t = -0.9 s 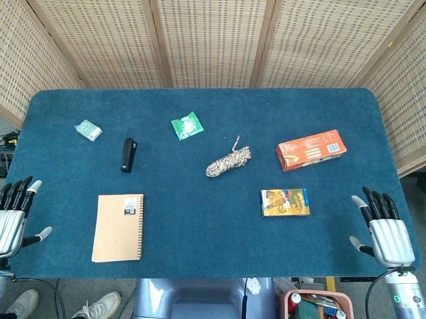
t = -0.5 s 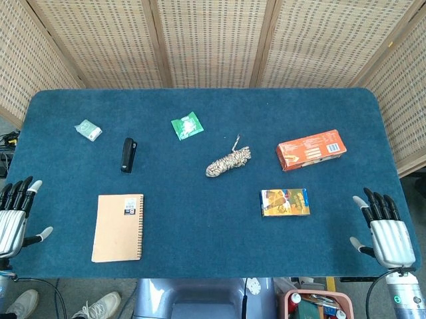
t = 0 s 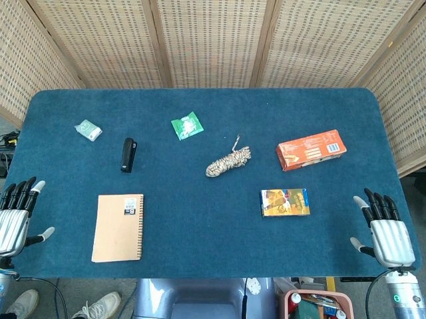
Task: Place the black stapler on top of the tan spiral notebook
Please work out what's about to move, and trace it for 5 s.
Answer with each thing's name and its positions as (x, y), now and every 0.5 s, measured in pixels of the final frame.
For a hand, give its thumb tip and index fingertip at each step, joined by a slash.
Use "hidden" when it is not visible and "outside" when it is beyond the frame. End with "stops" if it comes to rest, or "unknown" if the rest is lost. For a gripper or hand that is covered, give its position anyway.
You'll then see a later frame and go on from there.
black stapler: (128, 155) (128, 155) (128, 155) (128, 155) (128, 155) (128, 155) (127, 155) (129, 157) (130, 179) (124, 209) (116, 221)
left robot hand: (53, 228)/(44, 182) (59, 216)/(56, 171) (72, 190)/(82, 157) (89, 170)/(107, 145) (108, 165)/(127, 143) (119, 165)/(136, 147) (122, 167)/(135, 152) (124, 168)/(137, 156) (124, 190)/(139, 178) (120, 221)/(135, 209) (112, 233)/(127, 221)
right robot hand: (351, 239)/(355, 197) (353, 238)/(357, 196) (356, 236)/(361, 195) (360, 236)/(365, 195) (364, 236)/(370, 195) (367, 235)/(374, 195) (366, 234)/(374, 194) (365, 234)/(373, 194) stops

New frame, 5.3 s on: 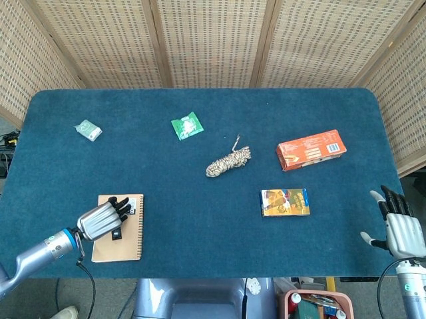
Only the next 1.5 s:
left robot hand: (111, 231)/(126, 217) (111, 234)/(128, 219) (102, 230)/(125, 208) (90, 223)/(119, 190)

